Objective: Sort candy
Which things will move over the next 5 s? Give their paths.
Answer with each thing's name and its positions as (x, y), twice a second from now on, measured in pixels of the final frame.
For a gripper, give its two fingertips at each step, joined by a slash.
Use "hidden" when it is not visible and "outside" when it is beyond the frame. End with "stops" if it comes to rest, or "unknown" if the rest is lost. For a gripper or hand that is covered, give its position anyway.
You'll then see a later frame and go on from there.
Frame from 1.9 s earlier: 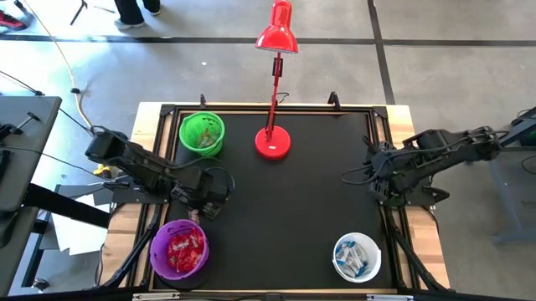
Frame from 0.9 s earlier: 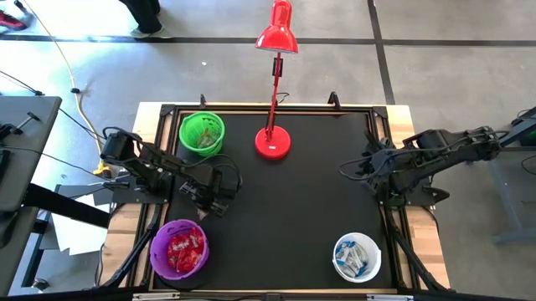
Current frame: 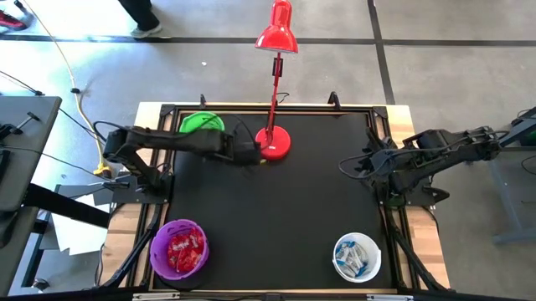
left gripper: (236, 160)/(239, 157) (220, 139)/(219, 137) (208, 126)/(204, 125) (205, 126)/(201, 126) (207, 125)/(199, 128) (205, 124)/(198, 127) (205, 125)/(202, 125) (218, 126)/(216, 124) (227, 128)/(226, 125) (229, 133)/(228, 129) (229, 136)/(228, 131)
right gripper: (362, 178)/(363, 181) (357, 170)/(359, 173) (351, 159)/(354, 161) (350, 150)/(353, 152) (350, 148)/(353, 150) (344, 152)/(347, 155) (334, 155)/(335, 159) (326, 150)/(326, 154) stops

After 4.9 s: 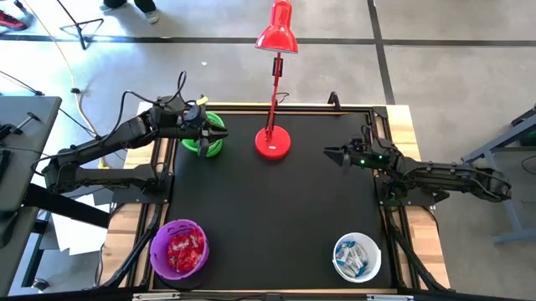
left gripper: (229, 135)/(228, 130) (229, 137)/(228, 132) (229, 138)/(228, 133) (230, 140)/(229, 135) (231, 145)/(230, 140) (231, 145)/(230, 140) (231, 145)/(230, 140) (231, 145)/(230, 140) (235, 145)/(234, 140) (243, 146)/(243, 141) (266, 162)/(266, 157)
right gripper: (324, 149)/(323, 152) (325, 150)/(324, 153) (326, 151)/(325, 155) (328, 154)/(327, 157) (332, 158)/(331, 161) (336, 150)/(335, 152) (340, 146)/(339, 148) stops

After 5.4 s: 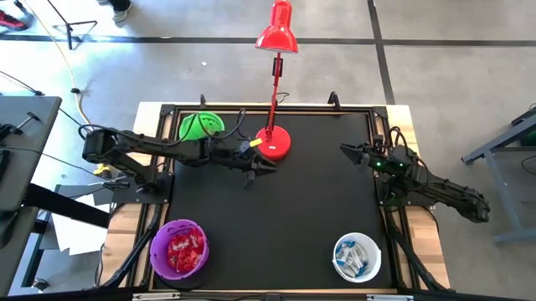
left gripper: (277, 171)/(277, 166) (278, 171)/(279, 165) (272, 172)/(273, 167) (265, 174)/(267, 168) (258, 174)/(259, 169) (243, 171)/(244, 165) (231, 169)/(232, 163) (222, 170)/(223, 164) (214, 168)/(215, 162) stops

